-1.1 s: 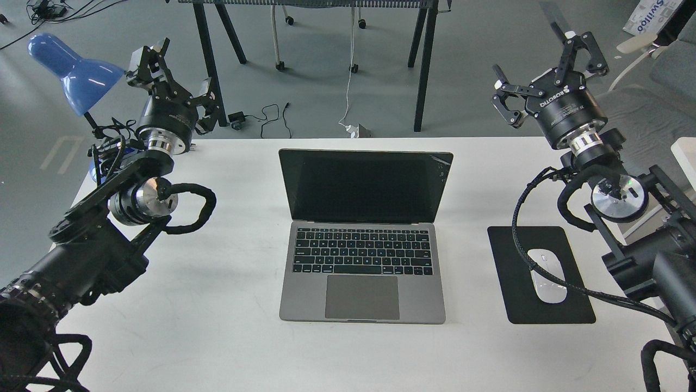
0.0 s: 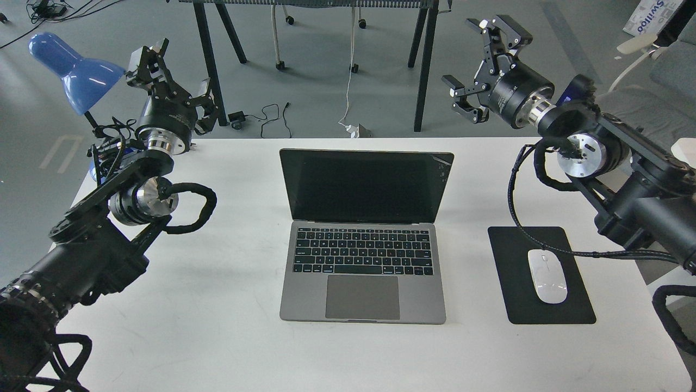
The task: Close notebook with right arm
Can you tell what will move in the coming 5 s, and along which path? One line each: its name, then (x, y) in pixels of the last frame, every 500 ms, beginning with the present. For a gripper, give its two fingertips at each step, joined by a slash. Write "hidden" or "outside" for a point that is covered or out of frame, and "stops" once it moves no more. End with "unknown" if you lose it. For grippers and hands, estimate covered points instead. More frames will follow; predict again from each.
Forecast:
grey laptop: (364, 235) (364, 236) (364, 236) (364, 242) (364, 259) (363, 270) stops
robot's right gripper: (471, 22)/(447, 75) (437, 63)/(430, 111) (424, 84)/(429, 129) (408, 107)/(420, 147) (376, 152)/(396, 186) (366, 215)/(392, 242) (386, 268)/(415, 293) (388, 259)/(416, 285) (411, 54)/(409, 104) outside/(461, 31) (535, 26)/(485, 64)

